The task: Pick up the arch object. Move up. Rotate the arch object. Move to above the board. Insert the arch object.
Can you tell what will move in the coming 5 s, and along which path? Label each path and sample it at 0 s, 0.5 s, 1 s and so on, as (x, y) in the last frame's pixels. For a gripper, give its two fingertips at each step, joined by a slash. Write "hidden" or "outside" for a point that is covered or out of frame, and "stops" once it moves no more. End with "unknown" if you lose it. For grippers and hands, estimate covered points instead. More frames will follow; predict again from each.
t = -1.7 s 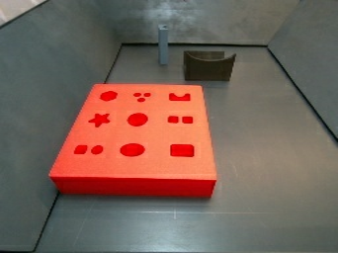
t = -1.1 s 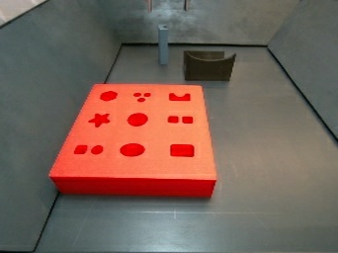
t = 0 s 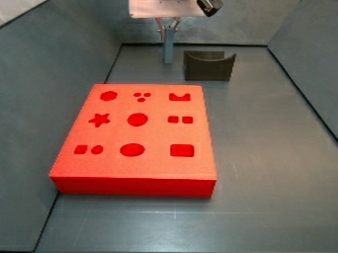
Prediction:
blue-grey arch peg: (168, 45) (169, 43) (169, 38) (170, 27) (159, 15) (153, 10) (149, 5) (146, 6) (148, 31) (148, 53) (149, 58)
gripper: (176, 41)/(160, 42) (175, 41)/(162, 41) (176, 37)/(163, 38) (177, 23)/(164, 24) (166, 11)/(151, 12) outside outside outside (156, 27)/(140, 26) (156, 49)/(142, 48) (166, 53)/(134, 53)

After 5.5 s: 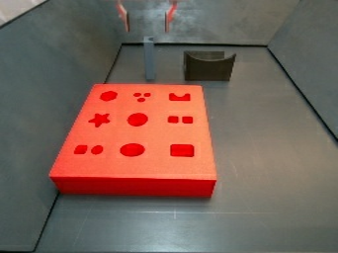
blue-grey arch peg: (149, 58) (149, 58) (149, 58) (149, 58) (149, 58) (149, 58) (149, 58) (150, 57) (153, 44) (155, 20) (157, 2)
gripper: (166, 32)/(132, 32) (165, 26)/(131, 24) (163, 28)/(134, 22) (158, 30)/(138, 20) (153, 31)/(144, 20) (148, 31)/(148, 19) (147, 47)/(149, 34) (148, 62)/(149, 54) (153, 46)/(152, 40) (155, 20)/(153, 14) outside

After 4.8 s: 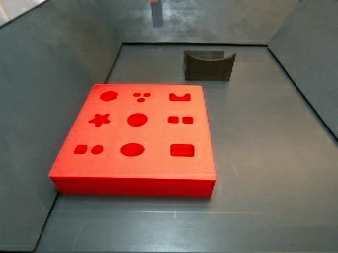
blue-grey arch peg: (156, 5) (158, 0) hidden hidden hidden hidden hidden (184, 6) (181, 34) (180, 59) (183, 70)
gripper: outside outside outside outside outside outside outside outside (196, 31)/(171, 31) (192, 61)/(170, 61) (195, 75)/(175, 74)

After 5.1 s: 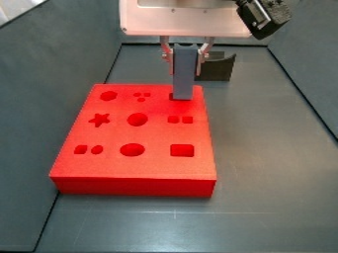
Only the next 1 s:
blue-grey arch peg: (184, 71) (182, 71) (184, 83)
gripper: (196, 74)/(176, 74) (194, 74)/(174, 74) (197, 88)/(177, 87)

